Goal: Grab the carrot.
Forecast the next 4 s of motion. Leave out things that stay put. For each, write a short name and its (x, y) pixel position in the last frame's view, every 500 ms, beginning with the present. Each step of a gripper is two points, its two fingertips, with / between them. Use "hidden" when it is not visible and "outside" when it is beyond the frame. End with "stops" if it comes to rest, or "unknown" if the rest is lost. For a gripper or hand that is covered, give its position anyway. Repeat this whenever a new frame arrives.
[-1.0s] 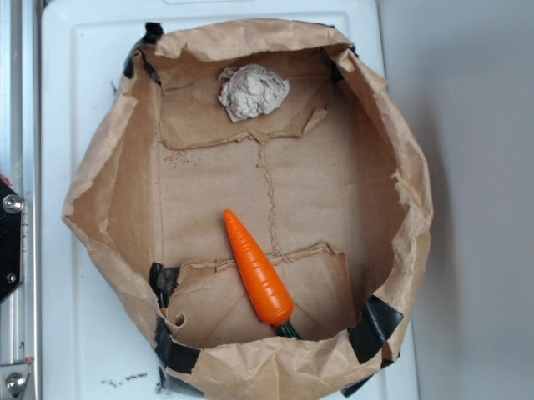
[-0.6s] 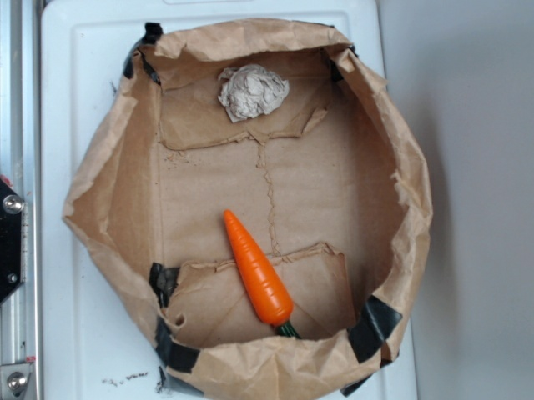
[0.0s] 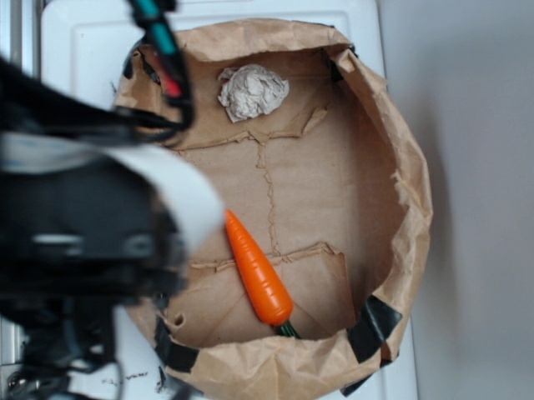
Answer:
orange toy carrot: (262, 277) (262, 277) (262, 277) (262, 277) (262, 277) (269, 277) (274, 280) (289, 245) (305, 209)
black robot gripper: (71, 279)/(104, 204) (227, 262)/(261, 190) (275, 254)/(309, 183) (247, 265)/(283, 196) (217, 275)/(255, 208) (239, 292)/(282, 240) (257, 288)/(290, 270) (278, 258)/(307, 232) (300, 228)/(324, 194)

